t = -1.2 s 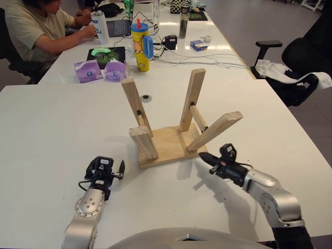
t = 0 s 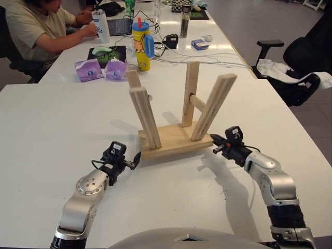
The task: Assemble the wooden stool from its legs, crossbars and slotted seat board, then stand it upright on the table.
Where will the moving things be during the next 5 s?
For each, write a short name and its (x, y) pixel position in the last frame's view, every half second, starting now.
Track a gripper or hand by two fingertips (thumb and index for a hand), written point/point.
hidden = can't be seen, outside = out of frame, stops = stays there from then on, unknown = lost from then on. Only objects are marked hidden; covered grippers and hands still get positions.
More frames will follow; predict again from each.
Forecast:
wooden stool: (176, 116) (174, 108) (174, 118) (174, 118) (175, 117) (175, 105) (166, 81) (116, 76) (119, 79) stops
left gripper: (115, 146)/(141, 151) (115, 125)/(139, 132) (145, 132)/(159, 153) (154, 143)/(165, 165) (161, 144)/(170, 157) (161, 124)/(168, 128) (149, 77)/(155, 76) (84, 70)/(85, 62) (83, 71)/(85, 63) (126, 112)/(136, 116) (136, 115)/(147, 126)
right gripper: (209, 135)/(211, 134) (213, 108)/(215, 106) (216, 121)/(218, 119) (220, 120)/(223, 118) (222, 119)/(224, 117) (223, 121)/(225, 119) (221, 123)/(224, 121) (209, 123)/(212, 121) (208, 125)/(211, 123) stops

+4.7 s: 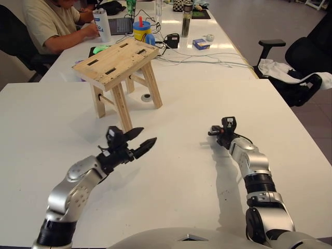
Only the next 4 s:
wooden stool: (119, 79) (111, 74) (97, 67) (94, 67) stops
left gripper: (144, 128)/(157, 137) (104, 104)/(118, 114) (65, 90)/(84, 96) (84, 91)/(105, 91) (102, 83)/(123, 83) (117, 79)/(137, 79) (122, 79)/(141, 79) (122, 76)/(140, 76) (125, 72)/(143, 72)
right gripper: (211, 128)/(213, 126) (206, 125)/(208, 123) (201, 118)/(203, 115) (193, 104)/(195, 102) (185, 95)/(187, 93) (187, 90)/(189, 88) (184, 81)/(186, 80) (184, 78)/(186, 76) (183, 76)/(185, 75)
hand on the left: (96, 28)/(99, 33) (97, 28)/(99, 33) (96, 27)/(99, 32) (93, 28)/(96, 32) (95, 27)/(97, 32) (90, 24)/(92, 27) (83, 21)/(86, 23) outside outside

